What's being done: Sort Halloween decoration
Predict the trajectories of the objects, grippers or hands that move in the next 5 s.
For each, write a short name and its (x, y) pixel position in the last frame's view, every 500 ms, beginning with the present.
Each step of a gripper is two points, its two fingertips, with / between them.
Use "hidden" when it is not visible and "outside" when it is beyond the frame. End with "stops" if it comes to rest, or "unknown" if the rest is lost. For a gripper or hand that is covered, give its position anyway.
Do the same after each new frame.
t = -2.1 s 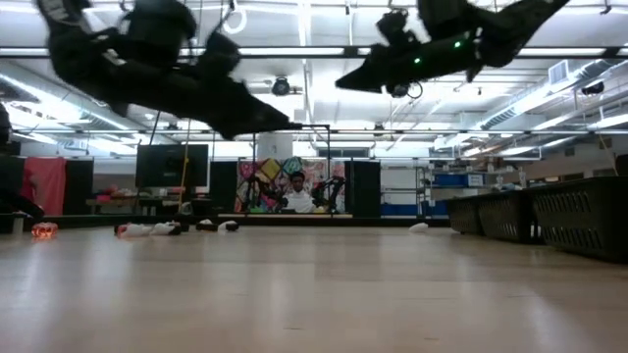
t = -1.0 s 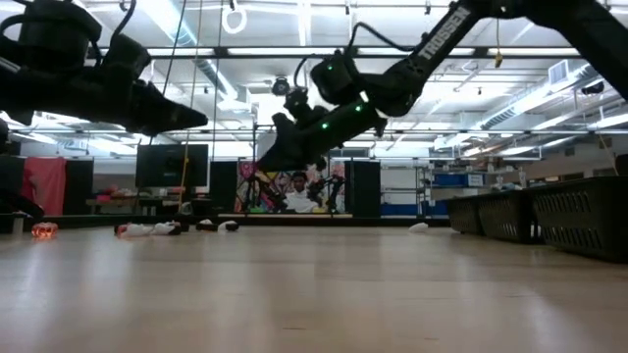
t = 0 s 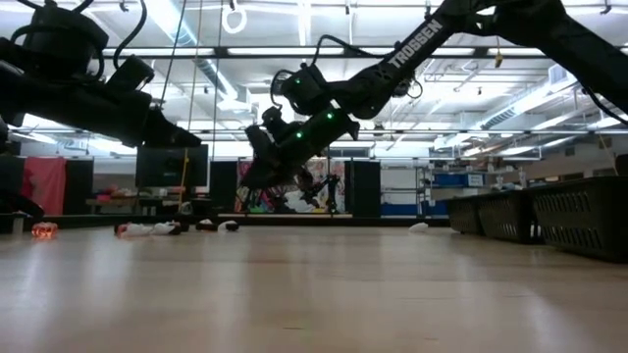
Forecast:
robot's left gripper: (199, 143)/(201, 143) (200, 141)/(202, 141) (201, 140)/(203, 138) (202, 139)/(203, 138) (200, 144)/(201, 143) (199, 147)/(201, 146) (198, 152)/(199, 151) stops
robot's right gripper: (242, 181)/(249, 185) (242, 174)/(249, 177) (212, 167)/(225, 173) (173, 189)/(187, 193) (157, 218)/(169, 221) (157, 223)/(163, 228) (165, 220)/(170, 222) (155, 203)/(164, 203) (161, 200)/(175, 197) (171, 211)/(191, 206) (170, 222)/(183, 216)

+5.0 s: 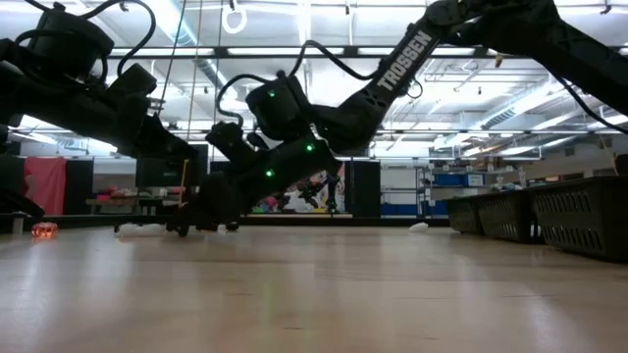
black Halloween decoration: (181, 230) (179, 230) (187, 231) (196, 231) (204, 230) (211, 227) (274, 129) hidden hidden hidden hidden
robot's left gripper: (196, 154)/(198, 154) (196, 155)/(198, 154) (196, 155)/(198, 154) (196, 155)/(198, 154) (198, 150)/(199, 149) (198, 149)/(200, 149) (203, 132)/(205, 132) (207, 92)/(209, 92) (206, 82)/(208, 82) stops
robot's right gripper: (170, 222)/(183, 216) (168, 232)/(170, 229) (160, 189)/(166, 188) (177, 206)/(184, 205) (200, 235)/(203, 233) (209, 224)/(210, 223) (275, 126)/(272, 130) (461, 66)/(457, 76) outside outside (423, 150)/(424, 155)

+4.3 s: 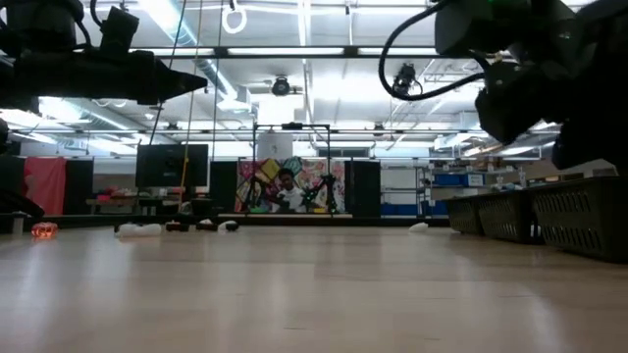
white ghost decoration: (419, 227) (419, 227) (419, 227) (419, 227) (419, 227) (418, 227) (413, 227) (401, 227) (393, 227) (382, 227) (367, 227)
robot's right gripper: outside (472, 138)/(470, 147) (409, 204)/(409, 203) (411, 225)/(411, 222) (423, 231)/(423, 230) (426, 227)/(426, 227) (420, 228)/(420, 228) (410, 231)/(410, 231) (406, 227)/(406, 226) (377, 223)/(381, 221) (403, 220)/(406, 215)

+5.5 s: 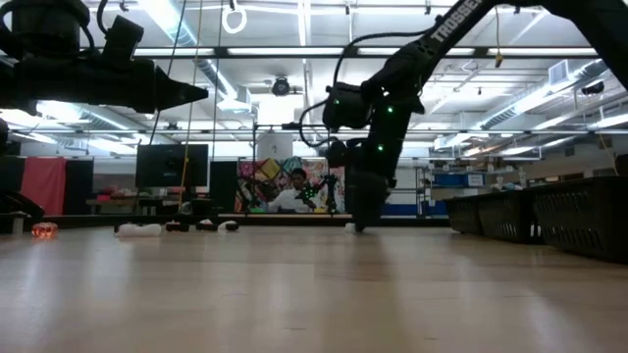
white ghost decoration: (352, 227) (341, 227) (341, 227) (341, 227) (341, 227) (338, 227) (343, 217) (407, 186) (498, 187) (498, 188) hidden
robot's right gripper: (358, 230)/(361, 227) (320, 211)/(325, 209) (313, 204)/(320, 203) (317, 228)/(326, 225) (325, 233)/(328, 232) (321, 230)/(322, 229) (320, 218)/(321, 219) (387, 181)/(387, 183) (513, 192)/(511, 195) (458, 171)/(459, 176) (291, 169)/(296, 172)

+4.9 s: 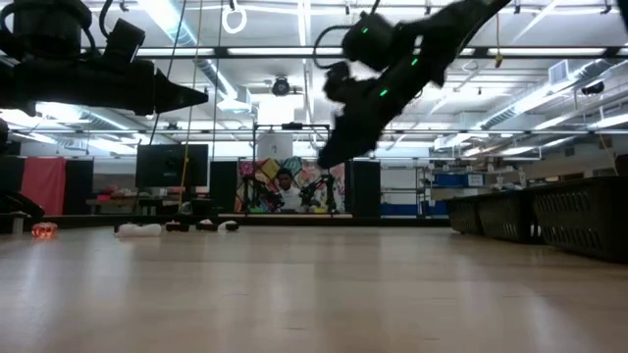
black Halloween decoration: (232, 227) (230, 227) (229, 227) (228, 227) (239, 215) (291, 197) (404, 167) (518, 136) hidden hidden hidden
robot's left gripper: (207, 98)/(209, 98) (207, 105)/(208, 105) (207, 107)/(208, 108) (207, 108)/(208, 107) (207, 106)/(209, 105) (207, 109)/(208, 108) (207, 112)/(208, 111) (207, 109)/(208, 108) (207, 101)/(209, 101) (203, 133)/(204, 133) (184, 175)/(188, 176)
robot's right gripper: (319, 163)/(322, 166) (231, 196)/(245, 198) (222, 225)/(239, 224) (217, 229)/(227, 228) (220, 226)/(223, 226) (270, 212)/(271, 212) (364, 198)/(363, 198) (537, 117)/(534, 123) outside (345, 126)/(348, 136) (256, 179)/(257, 185)

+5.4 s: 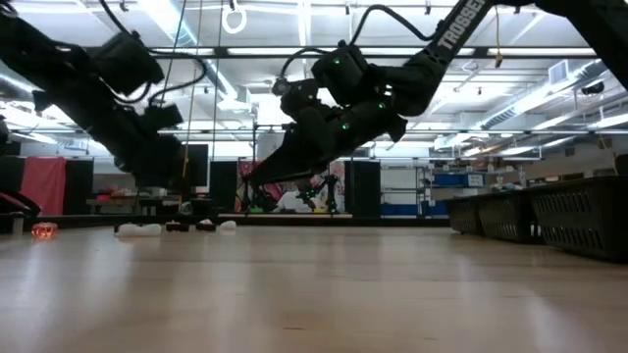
orange pumpkin decoration: (207, 227) (207, 227) (207, 227) (207, 227) (208, 225) (242, 197) (320, 148) (434, 126) hidden hidden hidden
robot's left gripper: (182, 191)/(189, 193) (200, 208)/(207, 211) (203, 227)/(210, 228) (208, 232)/(212, 233) (211, 229)/(213, 229) (234, 212)/(236, 210) (323, 138)/(324, 135) (444, 122)/(446, 118) (494, 156)/(498, 154) (496, 181)/(506, 178) (419, 142)/(425, 141)
robot's right gripper: (250, 177)/(251, 180) (254, 181)/(254, 184) (254, 180)/(254, 183) (254, 181)/(254, 184) (260, 191)/(261, 194) (276, 175)/(278, 177) (368, 142)/(370, 142) (449, 102)/(450, 106) (453, 91)/(455, 96) (452, 88)/(454, 93) (430, 73)/(435, 74)

